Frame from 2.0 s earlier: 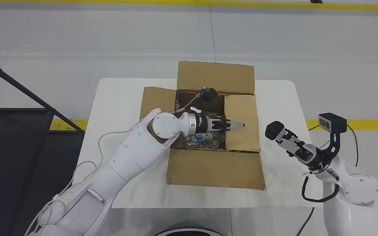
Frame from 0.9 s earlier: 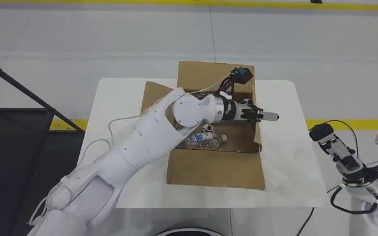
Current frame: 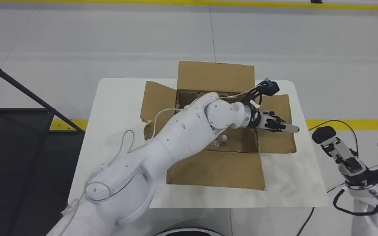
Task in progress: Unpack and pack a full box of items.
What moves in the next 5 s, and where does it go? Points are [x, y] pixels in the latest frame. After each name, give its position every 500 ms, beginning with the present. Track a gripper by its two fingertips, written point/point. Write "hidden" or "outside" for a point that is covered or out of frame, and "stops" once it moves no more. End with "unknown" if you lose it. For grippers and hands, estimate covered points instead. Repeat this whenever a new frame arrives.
cardboard box: [216, 123] [216, 123] [216, 123] [216, 123] [216, 123] [216, 123] [216, 123] [215, 123] [209, 122] [202, 121] [200, 120]
clear plastic bottle: [204, 140] [204, 140] [204, 140] [204, 140] [204, 140] [204, 140] [204, 140] [204, 140] [200, 140] [194, 139] [192, 138]
metal flange: hidden hidden hidden hidden [209, 129] [209, 129] [209, 129] [209, 129] [204, 128] [198, 127] [196, 127]
white tape roll: hidden hidden hidden hidden [214, 119] [214, 119] [214, 119] [214, 119] [209, 118] [203, 116] [201, 116]
robot's left gripper: [271, 118]/[300, 131] [272, 117]/[302, 128] [265, 75]/[291, 85] [202, 68]/[228, 83] [147, 90]/[172, 98] [122, 86]/[142, 77] [135, 101]/[152, 90] [150, 95]/[150, 94] [143, 93]/[143, 93] [135, 94]/[135, 94] [128, 96]/[137, 88]
robot's right gripper: [339, 143]/[318, 128] [339, 143]/[318, 128] [323, 129]/[311, 111] [249, 111]/[261, 93] [220, 118]/[237, 97] [220, 118]/[237, 97] [220, 118]/[237, 97] [212, 124]/[230, 102] [200, 130]/[220, 107] [190, 141]/[208, 113] [190, 143]/[207, 119]

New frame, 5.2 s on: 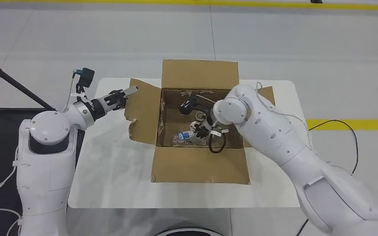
clear plastic bottle: [191, 138] [191, 137] [190, 137] [187, 128] [194, 115] [241, 97] [290, 93] [285, 116] [281, 126] [281, 128] [282, 129]
robot's right gripper: [189, 142]/[207, 119] [190, 146]/[207, 125] [194, 140]/[199, 133] [189, 133]/[194, 127] [197, 122]/[202, 114] [244, 93]/[253, 88] [305, 113]/[317, 114] [292, 132]/[302, 133] [279, 132]/[298, 135] [284, 112]/[322, 113] [215, 114]/[246, 91]

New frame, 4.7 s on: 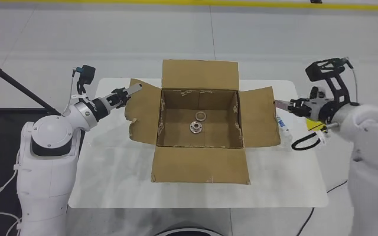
metal flange: [196, 127] [196, 127] [196, 127] [196, 127] [195, 127] [204, 123] [216, 119] [228, 114] [290, 131] [284, 155] [274, 159]
robot's right gripper: [273, 103]/[314, 93] [195, 125]/[220, 103] [187, 134]/[204, 119] [189, 131]/[201, 121] [190, 130]/[197, 124] [191, 125]/[194, 122] [187, 121]/[190, 118] [225, 116]/[229, 113] [304, 133]/[309, 132] [279, 156]/[284, 156] [272, 159]/[276, 158]

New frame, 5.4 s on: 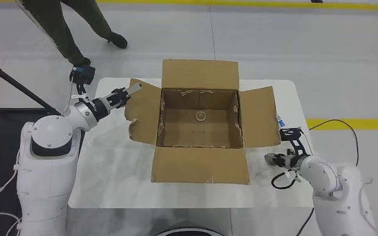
white tape roll: [201, 116] [201, 116] [201, 116] [201, 116] [201, 116] [201, 115] [200, 116] [199, 121] [197, 122] [198, 122] [235, 137]
robot's right gripper: [263, 157]/[289, 154] [276, 132]/[317, 123] [235, 96]/[264, 77] [199, 105]/[200, 105] [192, 118]/[207, 109] [197, 115]/[211, 109] [198, 117]/[211, 112] [195, 120]/[205, 115] [200, 123]/[203, 122] [189, 115]/[189, 115] [225, 105]/[225, 105]

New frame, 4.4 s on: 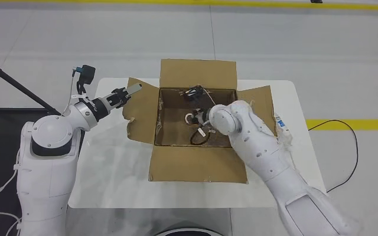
white tape roll: [190, 119] [228, 134] [265, 150] [302, 165] [294, 164] [288, 164] [288, 164] [285, 162] stops
robot's right gripper: [192, 117]/[192, 116] [209, 107]/[210, 106] [290, 116]/[291, 116] [308, 164]/[308, 164] [293, 167]/[293, 167] [292, 164]/[293, 164] [291, 164]/[294, 165] [283, 151]/[314, 162] [290, 134]/[331, 143] [287, 130]/[321, 127] [289, 126]/[322, 123]

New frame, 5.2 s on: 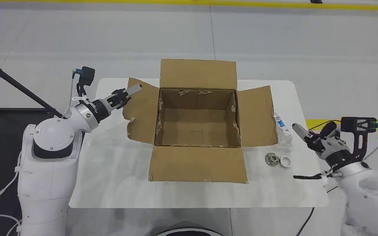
robot's right gripper: [292, 125]/[328, 125] [285, 127]/[318, 131] [273, 133]/[301, 133] [269, 137]/[292, 135] [274, 136]/[290, 135] [276, 136]/[292, 135] [276, 138]/[302, 138] [292, 146]/[325, 146] [292, 152]/[327, 151] [291, 162]/[307, 161] [285, 161]/[298, 161]

